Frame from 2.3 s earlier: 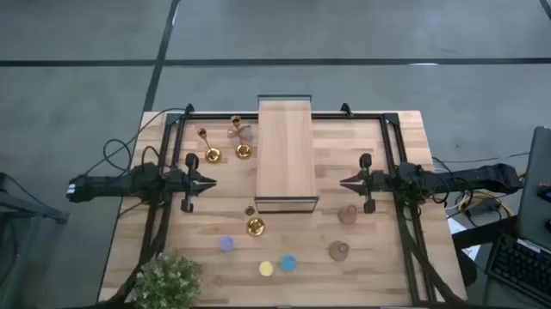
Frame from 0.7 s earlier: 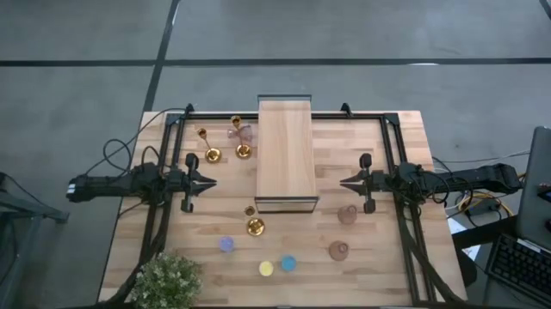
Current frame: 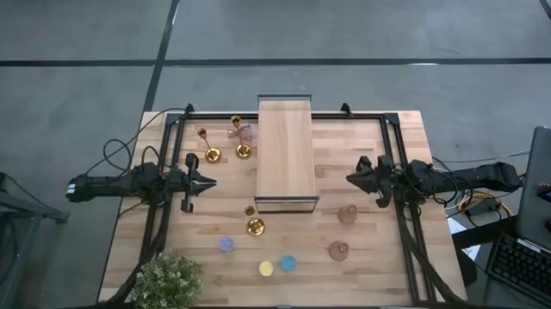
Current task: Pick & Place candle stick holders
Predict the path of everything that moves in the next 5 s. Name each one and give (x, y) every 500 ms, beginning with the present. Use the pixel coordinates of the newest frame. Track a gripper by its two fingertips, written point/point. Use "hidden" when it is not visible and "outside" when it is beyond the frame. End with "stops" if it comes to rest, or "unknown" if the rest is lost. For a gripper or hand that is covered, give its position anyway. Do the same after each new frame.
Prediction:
robot's right gripper: (347, 180)/(346, 179) (333, 207)/(333, 206) (346, 210)/(347, 209) (349, 216)/(351, 212) (351, 218)/(353, 212) (351, 217)/(352, 213) (351, 215)/(351, 213) (353, 201)/(354, 201) (346, 165)/(346, 165) (323, 125)/(323, 125) (302, 109)/(302, 108)

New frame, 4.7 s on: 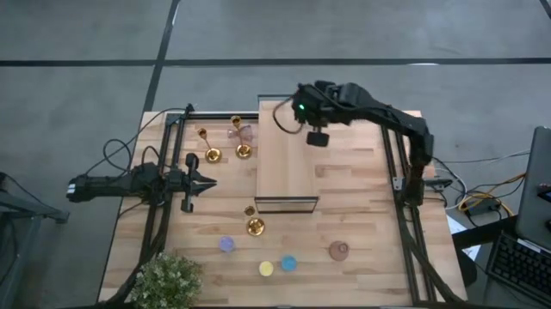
robot's right gripper: (312, 116)/(312, 115) (306, 108)/(306, 107) (303, 111)/(303, 109) (301, 109)/(301, 108) (301, 109)/(301, 108) (301, 108)/(301, 107) (302, 108)/(302, 106) (302, 110)/(302, 107) (299, 110)/(300, 103) (305, 130)/(305, 122) (302, 184)/(301, 176)

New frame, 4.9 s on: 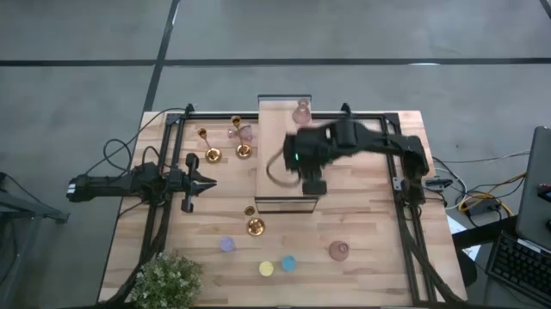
robot's right gripper: (300, 173)/(299, 165) (317, 218)/(317, 210) (334, 246)/(334, 239) (340, 257)/(342, 249) (343, 255)/(344, 250) (344, 252)/(344, 251) (352, 239)/(352, 238) (346, 215)/(347, 214) (343, 178)/(343, 177) (323, 151)/(323, 150) (305, 137)/(305, 136)

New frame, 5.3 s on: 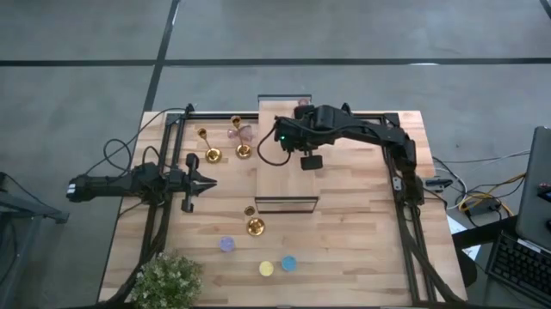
robot's right gripper: (303, 140)/(303, 139) (302, 141)/(302, 140) (302, 141)/(302, 140) (302, 141)/(302, 140) (302, 143)/(302, 138) (302, 138)/(302, 131) (289, 160)/(288, 153) (262, 200)/(260, 193) (255, 213)/(253, 207) (254, 219)/(252, 214) (254, 218)/(253, 215)

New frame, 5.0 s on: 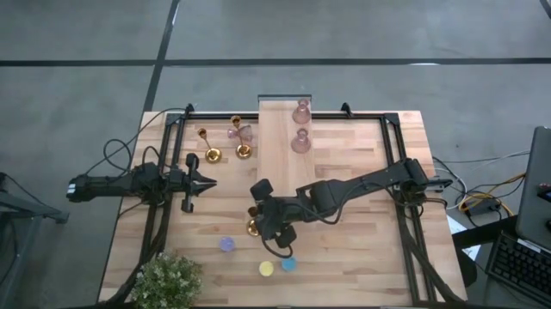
gold candlestick holder: (255, 222) (252, 228) (251, 231) (246, 206) (248, 174) (260, 132) (269, 118) (278, 110) (285, 104) stops
robot's right gripper: (254, 218)/(253, 215) (252, 219)/(252, 219) (255, 219)/(255, 219) (255, 193)/(255, 193) (256, 157)/(256, 157) (265, 118)/(265, 118) (279, 94)/(279, 94) (289, 92)/(289, 92) stops

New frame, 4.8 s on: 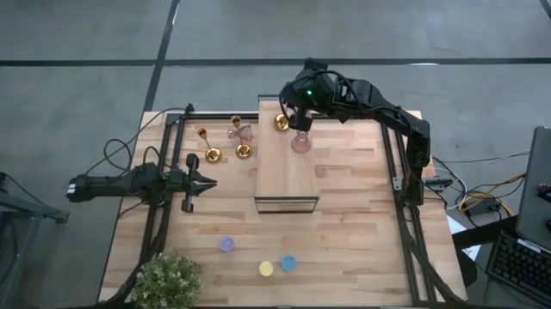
robot's right gripper: (291, 90)/(291, 90) (291, 88)/(291, 87) (289, 88)/(290, 83) (287, 92)/(288, 88) (274, 130)/(274, 126) (279, 184)/(279, 184) (293, 216)/(293, 216) (301, 231)/(301, 231) (306, 241)/(306, 241) (314, 232)/(314, 232) (310, 225)/(310, 225)

